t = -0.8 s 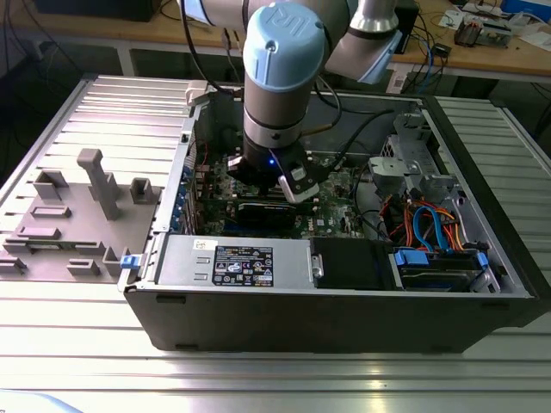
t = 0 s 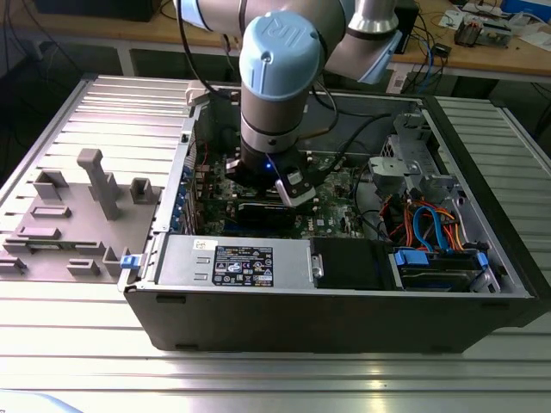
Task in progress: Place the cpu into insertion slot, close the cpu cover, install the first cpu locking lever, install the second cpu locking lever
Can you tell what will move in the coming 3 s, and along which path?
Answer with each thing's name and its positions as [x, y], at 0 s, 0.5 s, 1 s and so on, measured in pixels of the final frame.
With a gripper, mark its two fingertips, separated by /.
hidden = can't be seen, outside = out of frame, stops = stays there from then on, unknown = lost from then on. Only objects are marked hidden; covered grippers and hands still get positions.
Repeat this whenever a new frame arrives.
gripper: [262, 194]/[262, 194] [261, 194]/[260, 194] [259, 195]/[258, 195] [258, 194]/[258, 194] [258, 193]/[258, 193] [258, 190]/[258, 190] [258, 183]/[258, 183]

